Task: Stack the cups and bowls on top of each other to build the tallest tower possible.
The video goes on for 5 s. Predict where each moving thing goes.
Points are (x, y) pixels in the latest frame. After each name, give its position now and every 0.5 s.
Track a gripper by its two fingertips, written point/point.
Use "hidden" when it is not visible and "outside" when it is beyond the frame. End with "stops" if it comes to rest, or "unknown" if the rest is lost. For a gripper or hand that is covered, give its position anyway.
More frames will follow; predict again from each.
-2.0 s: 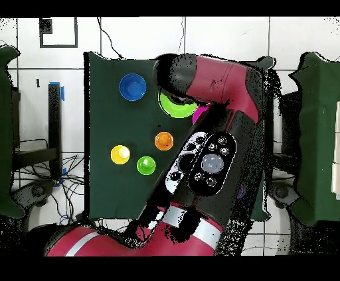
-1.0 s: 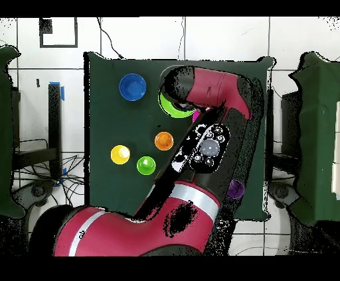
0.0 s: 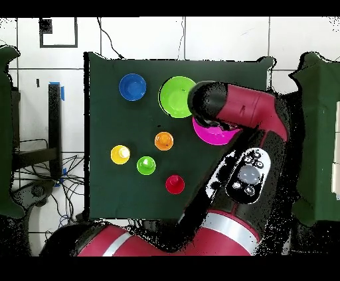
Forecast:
gripper: (229, 112)/(234, 122) (241, 116)/(247, 126) (239, 108)/(244, 118) (232, 107)/(236, 117) (223, 108)/(227, 118) (218, 111)/(223, 120) (214, 118)/(220, 126) (213, 127)/(219, 135) (212, 137)/(219, 144) (212, 151)/(220, 158) (217, 161)/(224, 168)

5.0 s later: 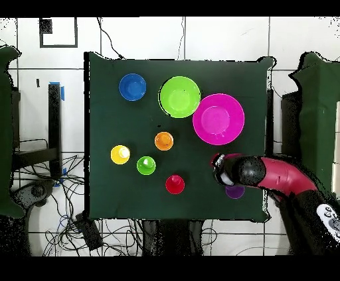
gripper: (216, 160)/(223, 167) (226, 163)/(233, 170) (235, 163)/(243, 170) (237, 162)/(245, 169) (231, 160)/(239, 166) (225, 159)/(234, 164) (227, 161)/(235, 166) (230, 164)/(238, 170) (231, 164)/(239, 169) (235, 162)/(242, 168) (250, 159)/(257, 165)

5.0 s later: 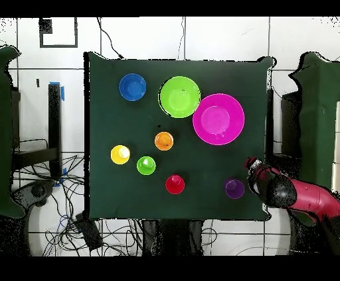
gripper: (252, 158)/(259, 165) (249, 152)/(256, 159) (236, 144)/(244, 149) (235, 141)/(242, 146) (232, 141)/(239, 147) (238, 139)/(244, 145) (246, 134)/(253, 141) (248, 129)/(255, 136) (245, 123)/(251, 130) (243, 120)/(249, 127) (236, 120)/(242, 127)

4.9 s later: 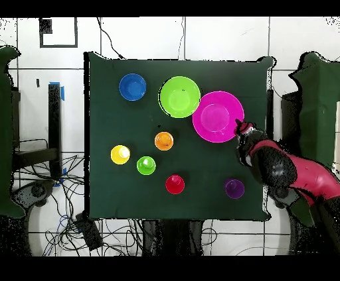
large pink bowl: (218, 117) (218, 117) (218, 117) (218, 117) (218, 117) (218, 117) (218, 117) (218, 117) (218, 117) (220, 121) (222, 124)
gripper: (241, 120)/(247, 127) (229, 120)/(235, 127) (223, 120)/(230, 126) (223, 124)/(229, 130) (225, 126)/(231, 132) (237, 124)/(243, 131) (244, 124)/(251, 131) (235, 130)/(242, 136) (227, 136)/(234, 142) (227, 141)/(233, 148) (225, 144)/(232, 150)

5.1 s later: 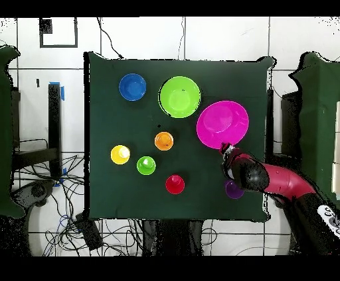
large pink bowl: (223, 125) (222, 125) (219, 129) (219, 133) (220, 134) (222, 134) (223, 135) (226, 137) (226, 137) (222, 135) (222, 135)
gripper: (225, 144)/(232, 150) (226, 144)/(233, 150) (233, 147)/(239, 153) (238, 148)/(245, 155) (235, 149)/(242, 156) (234, 151)/(241, 157) (234, 152)/(241, 158) (233, 152)/(240, 158) (231, 152)/(238, 158) (237, 146)/(244, 152) (246, 142)/(253, 148)

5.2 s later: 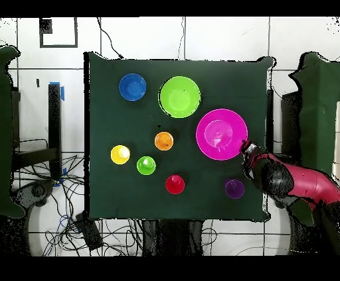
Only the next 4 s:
large pink bowl: (222, 135) (222, 135) (221, 134) (220, 133) (220, 132) (218, 131) (217, 135) (217, 151) (221, 168)
gripper: (247, 141)/(254, 147) (244, 141)/(251, 147) (234, 142)/(241, 148) (228, 144)/(235, 149) (225, 148)/(228, 150) (229, 145)/(229, 145) (231, 144)/(231, 144) (237, 156)/(237, 156) (237, 181)/(237, 181)

